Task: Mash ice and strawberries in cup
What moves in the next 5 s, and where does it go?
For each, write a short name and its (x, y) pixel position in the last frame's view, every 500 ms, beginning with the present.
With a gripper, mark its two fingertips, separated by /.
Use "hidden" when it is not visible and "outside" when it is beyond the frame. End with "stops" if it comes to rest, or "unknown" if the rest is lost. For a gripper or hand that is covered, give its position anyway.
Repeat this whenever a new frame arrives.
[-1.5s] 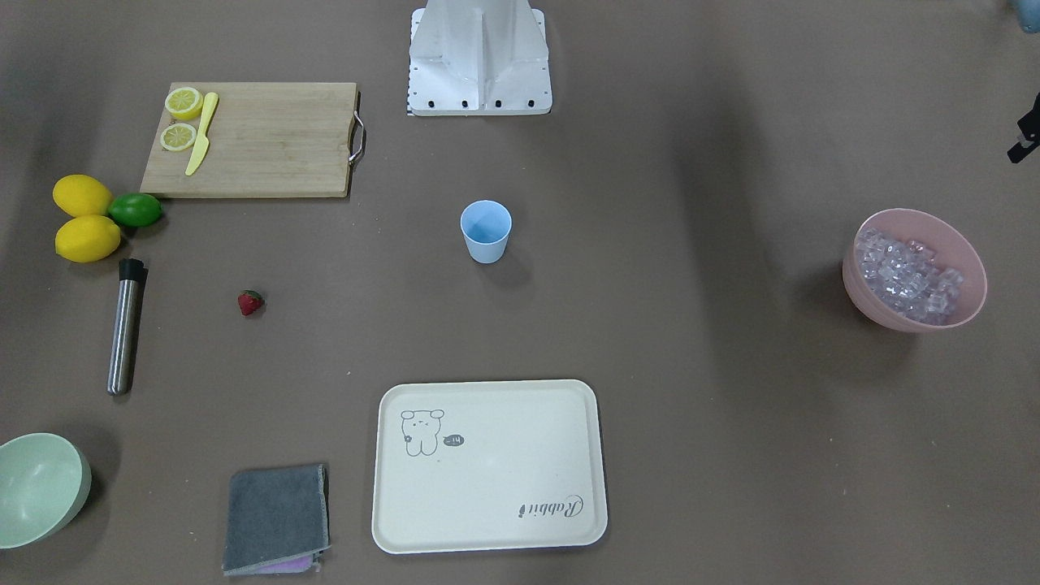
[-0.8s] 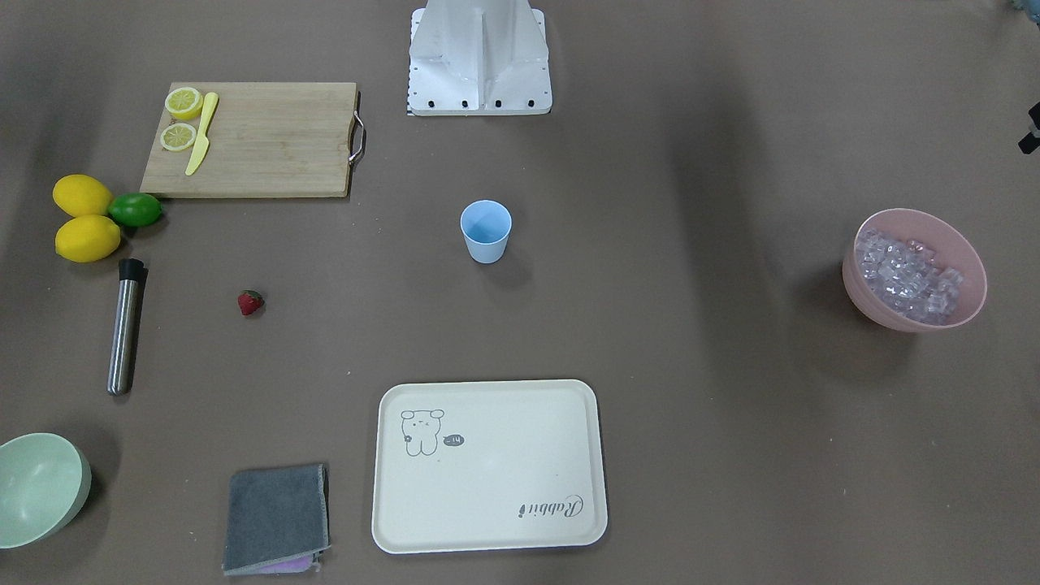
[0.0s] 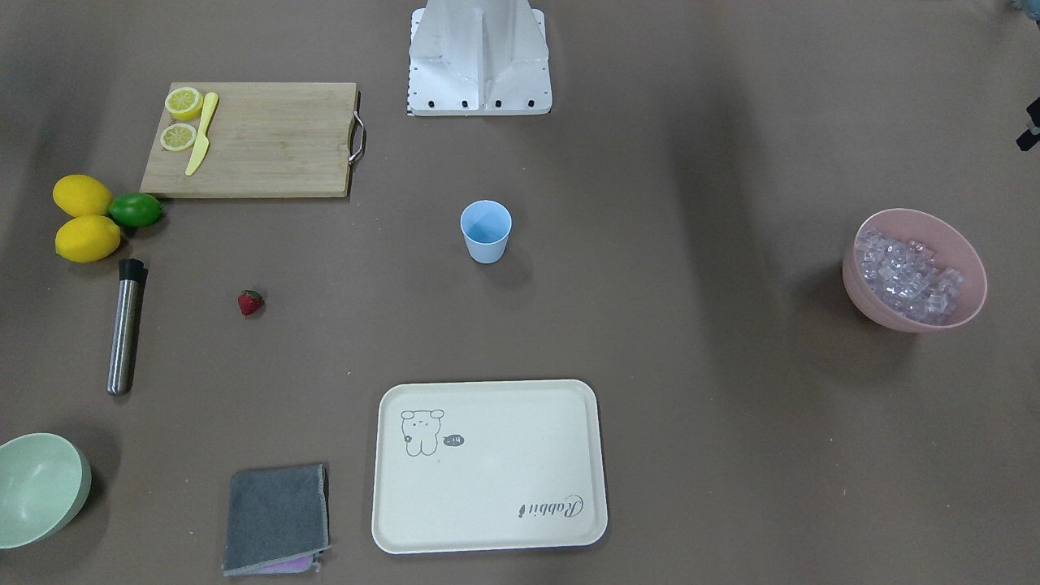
robot's left gripper: outside/(1025, 146) outside/(1025, 146) outside/(1020, 143) outside/(1024, 144) outside/(1029, 147) outside/(997, 172) (1005, 244)/(945, 216) (969, 258)/(921, 229) (953, 264)/(913, 238) (941, 267)/(905, 242) (939, 277)/(903, 252)

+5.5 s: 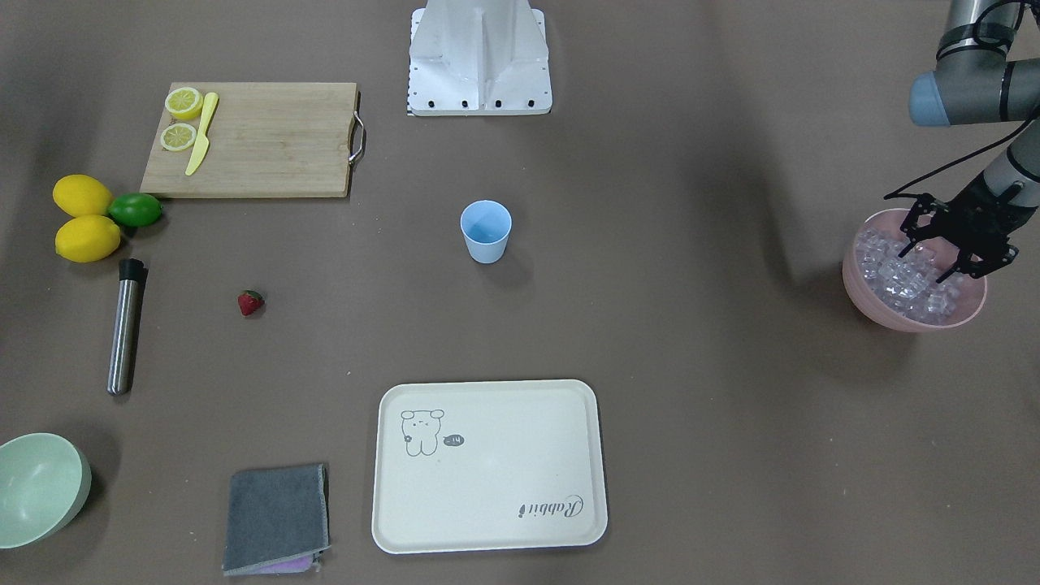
clear ice cube: (921, 262) (921, 262) (911, 259) (895, 254) (879, 249) (765, 240) (638, 231) (527, 224) (511, 231) (494, 238) (484, 242)
robot's left gripper: (939, 276)/(904, 253) (933, 267)/(913, 253) (922, 263)/(909, 254) (930, 249)/(916, 239) (896, 251)/(880, 240) (737, 245)/(721, 237) (576, 223)/(561, 217) (518, 211)/(503, 205) (507, 208)/(492, 202) (529, 216)/(482, 198) (640, 249)/(588, 224)

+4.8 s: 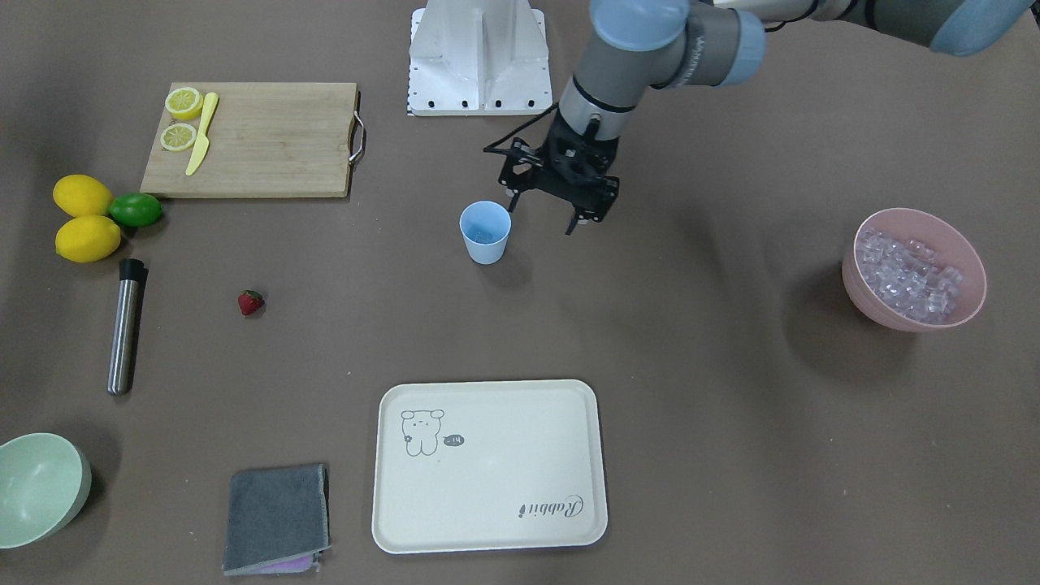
robot's left gripper: (584, 235)/(533, 214) (738, 263)/(685, 236) (870, 248)/(813, 228) (929, 235)/(873, 232) (942, 248)/(888, 249) (942, 259)/(890, 261) (938, 265)/(887, 268) (933, 273)/(883, 277) (926, 274)/(877, 279) (927, 275)/(880, 280) (914, 280)/(886, 284)

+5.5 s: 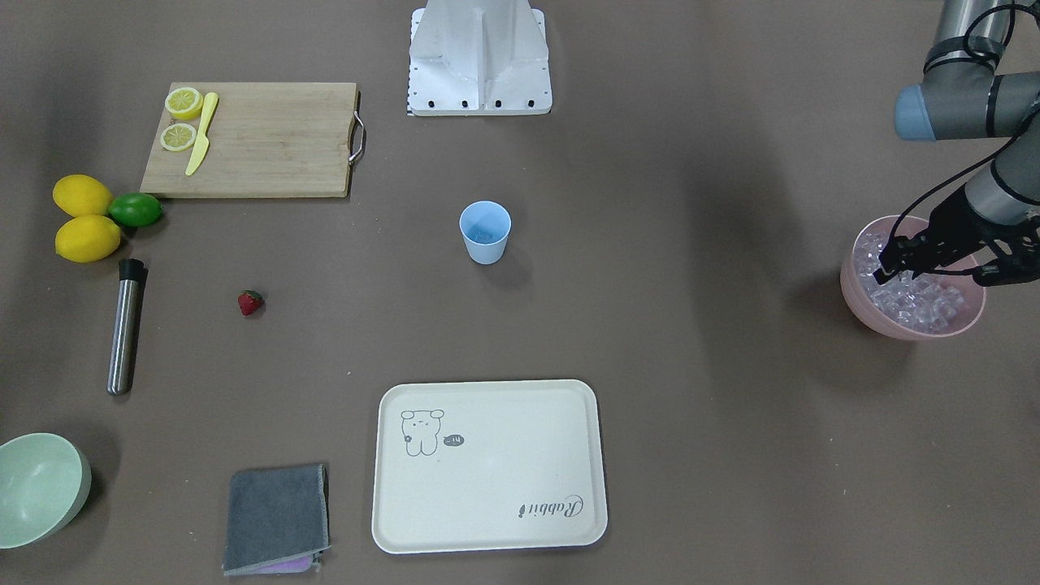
clear ice cube: (899, 280) (907, 259) (830, 245) (702, 234) (574, 224) (512, 223) (491, 229) stops
robot's left gripper: (903, 275)/(879, 277) (913, 260)/(889, 261) (878, 253)/(851, 252) (700, 243)/(671, 240) (557, 221)/(528, 219) (515, 222)/(487, 220) (506, 219)/(477, 216) (528, 216)/(470, 210) (639, 222)/(580, 212) (743, 215)/(682, 207) (760, 215)/(699, 209)
robot's right gripper: outside outside outside outside outside outside outside outside (39, 217)/outside (208, 263)/(141, 273) (263, 282)/(206, 292)

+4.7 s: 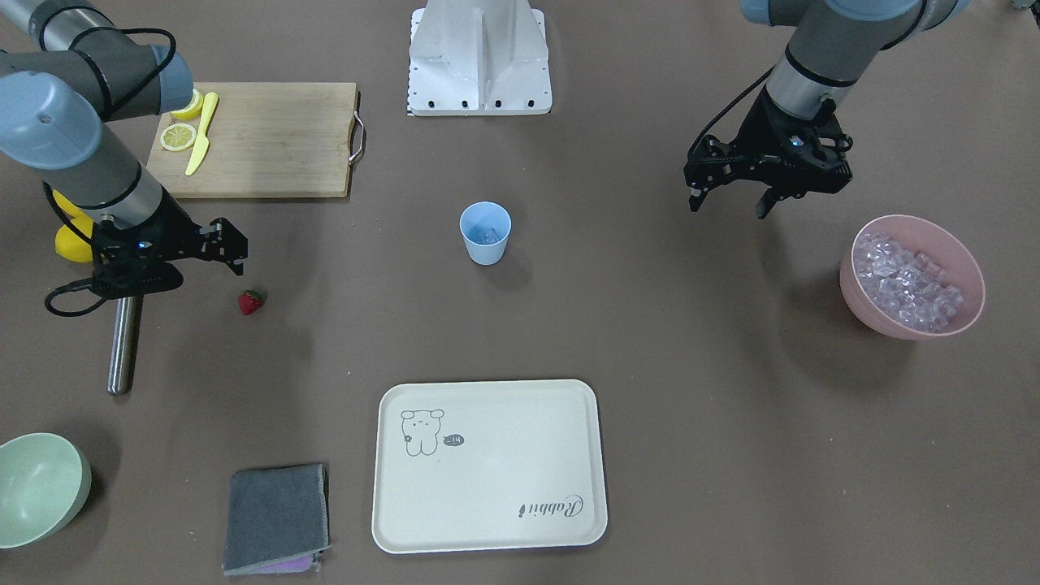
red strawberry: (250, 302) (250, 302) (249, 302) (270, 293) (311, 275) (372, 250) (445, 222) (488, 209) (488, 221) (489, 232) (489, 232)
robot's left gripper: (756, 215)/(695, 208) (760, 216)/(699, 209) (760, 216)/(699, 210) (761, 218)/(700, 211) (824, 227)/(759, 219) (967, 231)/(898, 221) (1012, 232)/(943, 223) (1025, 225)/(956, 216) (1034, 223)/(964, 215) outside/(991, 202) outside/(1018, 192)
robot's right gripper: (239, 270)/(175, 281) (267, 287)/(212, 296) (273, 300)/(223, 307) (266, 303)/(246, 307) (309, 284)/(288, 289) (416, 247)/(394, 253) (492, 209)/(472, 215) (502, 213)/(482, 218) (508, 218)/(457, 228) (373, 256)/(309, 267) (199, 304)/(128, 311)

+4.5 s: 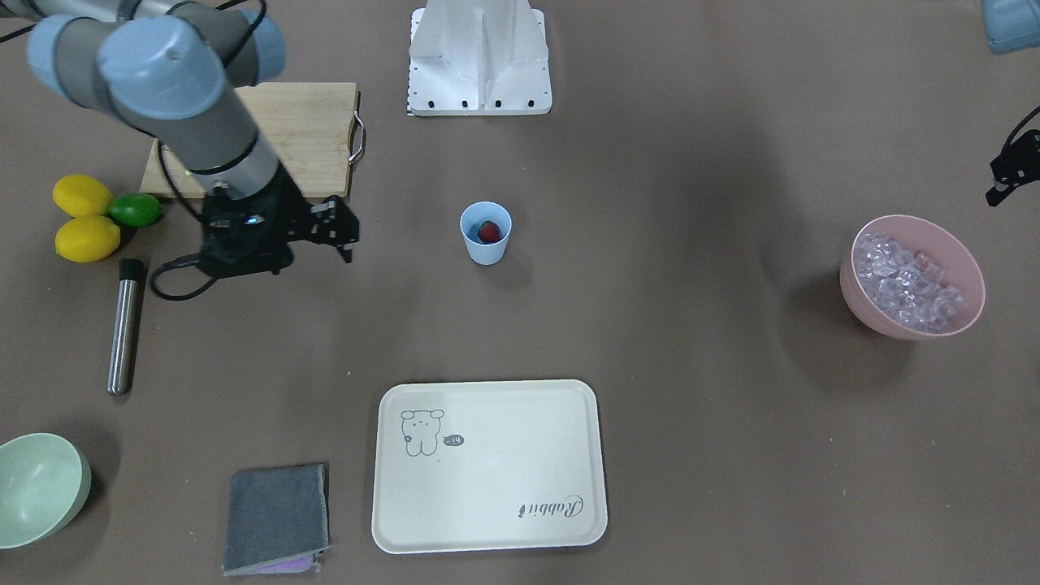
steel muddler with black tip: (125, 327) (125, 327) (125, 327) (127, 326) (129, 326) (137, 323) (214, 286) (292, 249) (361, 220) (411, 209) (461, 197)
robot's left gripper: outside/(992, 201) outside/(1018, 192) outside/(1019, 193) outside/(1020, 196) outside/(1021, 199) outside/(1021, 200) outside/(1021, 204) outside/(1020, 210) stops
robot's right gripper: (363, 258)/(299, 269) (193, 306)/(122, 314) (142, 345)/(72, 350) (144, 360)/(85, 365) (153, 357)/(104, 362) (145, 361)/(126, 363) (172, 336)/(152, 342) (342, 256)/(322, 267) (478, 200)/(457, 215) (517, 204)/(498, 218) (508, 198)/(491, 211)

